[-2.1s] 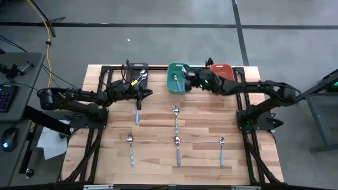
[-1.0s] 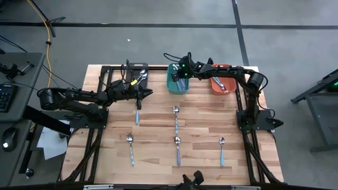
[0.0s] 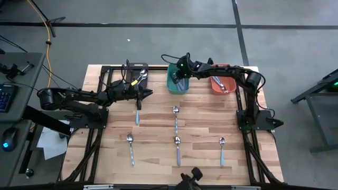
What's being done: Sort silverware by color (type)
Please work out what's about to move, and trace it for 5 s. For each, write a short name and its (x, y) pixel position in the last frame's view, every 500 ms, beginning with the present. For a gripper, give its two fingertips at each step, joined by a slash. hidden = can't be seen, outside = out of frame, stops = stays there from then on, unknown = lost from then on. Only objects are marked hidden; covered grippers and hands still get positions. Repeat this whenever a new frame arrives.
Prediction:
blue-handled spoon: (137, 112) (137, 112) (137, 112) (137, 112) (137, 112) (137, 111) (137, 109) (150, 109) (154, 105) stops
robot's left gripper: (153, 91)/(153, 93) (153, 92)/(153, 94) (153, 97)/(153, 98) (144, 106)/(145, 106) (137, 107)/(140, 110) (136, 105)/(139, 108) (141, 112)/(141, 112) (154, 109)/(154, 109) (157, 102)/(157, 102) stops
robot's right gripper: (177, 73)/(178, 73) (170, 71)/(170, 71) (181, 71)/(181, 71) (191, 71)/(191, 71) (190, 73)/(190, 73) (189, 75)/(189, 75) (189, 76)/(189, 76) (184, 92)/(184, 92) (167, 109)/(168, 105) (153, 109)/(153, 104) (151, 108)/(151, 108)

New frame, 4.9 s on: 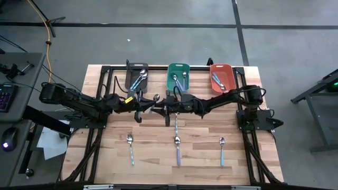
blue-handled spoon: (153, 104) (158, 102) (161, 101) hidden (218, 80) (218, 80) (221, 81) stops
robot's left gripper: (156, 102)/(156, 102) (157, 103)/(157, 104) (156, 101)/(157, 104) (156, 106)/(156, 108) (151, 109)/(151, 109) (150, 109)/(150, 109) (150, 107)/(150, 107) stops
robot's right gripper: (151, 109)/(151, 107) (152, 108)/(152, 108) (165, 97)/(165, 97) (211, 78)/(211, 78) (220, 77)/(221, 77) (221, 82)/(221, 82) (223, 80)/(225, 79) (213, 82)/(215, 80) (190, 105)/(192, 102) (182, 113)/(184, 111) (177, 116)/(180, 114)

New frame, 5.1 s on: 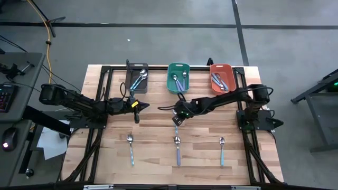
spoon with blue-white patterned handle: (176, 120) (177, 119) (178, 118) (178, 119) (182, 117) (170, 109) (160, 106) (160, 103) (160, 103) (158, 101) (151, 91)
robot's left gripper: (150, 105)/(150, 105) (149, 105)/(149, 105) (149, 106)/(149, 106) (149, 106)/(149, 106) (149, 106)/(149, 106) (149, 106)/(149, 106) (151, 103)/(152, 108) (160, 103)/(160, 110) (164, 102)/(165, 107) (163, 100)/(163, 100) (144, 79)/(144, 80)
robot's right gripper: (177, 116)/(179, 114) (175, 118)/(177, 115) (177, 114)/(179, 112) (177, 118)/(178, 115) (178, 116)/(178, 116) (165, 108)/(165, 108) (157, 105)/(157, 105) (159, 103)/(159, 103) (159, 102)/(159, 102) (160, 98)/(161, 95) (166, 94)/(166, 93)

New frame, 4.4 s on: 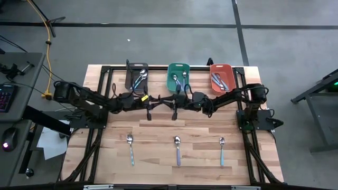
spoon with blue-white patterned handle: (160, 103) (152, 93) (145, 83) (139, 76) (139, 78) stops
purple-handled spoon: (178, 151) (178, 151) (178, 151) (178, 151) (178, 151) (178, 151) (178, 151) (178, 151) (178, 149) (180, 143) (181, 128)
robot's left gripper: (164, 101)/(164, 102) (147, 84)/(147, 84) (137, 75)/(138, 75) (136, 76)/(136, 76) (137, 74)/(138, 76) (142, 74)/(143, 75) (144, 83)/(144, 83) (145, 87)/(146, 88) stops
robot's right gripper: (160, 100)/(160, 99) (165, 94)/(166, 91) (168, 97)/(168, 97) (168, 98)/(168, 98) (169, 98)/(169, 98) (184, 105)/(184, 105) (183, 125)/(183, 125) (177, 142)/(179, 139) (176, 146)/(180, 143) (178, 139)/(179, 138) (177, 127)/(177, 127)

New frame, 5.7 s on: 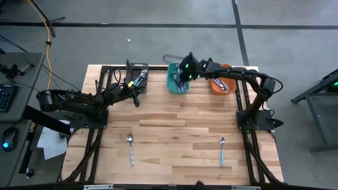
blue-handled spoon: (222, 151) (222, 151) (222, 151) (222, 151) (222, 151) (222, 151) (222, 151) hidden hidden (218, 122) (219, 101)
robot's right gripper: (179, 78)/(179, 78) (180, 71)/(180, 71) (179, 73)/(179, 73) (179, 72)/(179, 72) (179, 88)/(179, 88) (199, 120)/(199, 120) (213, 143)/(213, 143) (221, 147)/(224, 147) (221, 147)/(223, 146) (216, 133)/(216, 133) (215, 93)/(215, 93)

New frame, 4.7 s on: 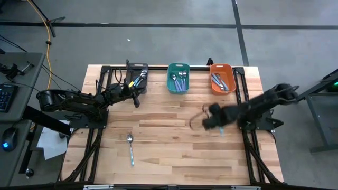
blue-handled spoon: (218, 122) (220, 86) (220, 80) stops
robot's left gripper: (145, 88)/(145, 89) (145, 88)/(145, 89) (145, 89)/(145, 90) (145, 89)/(145, 90) (147, 97)/(147, 98) (141, 107)/(142, 108) (134, 120)/(135, 122) (127, 129)/(130, 134) (128, 130)/(129, 136) (128, 133)/(129, 137) (130, 137)/(130, 137)
robot's right gripper: (215, 120)/(215, 120) (216, 79)/(216, 79) (221, 76)/(221, 76) (218, 79)/(219, 78) (210, 69)/(211, 68) (199, 67)/(199, 67) stops

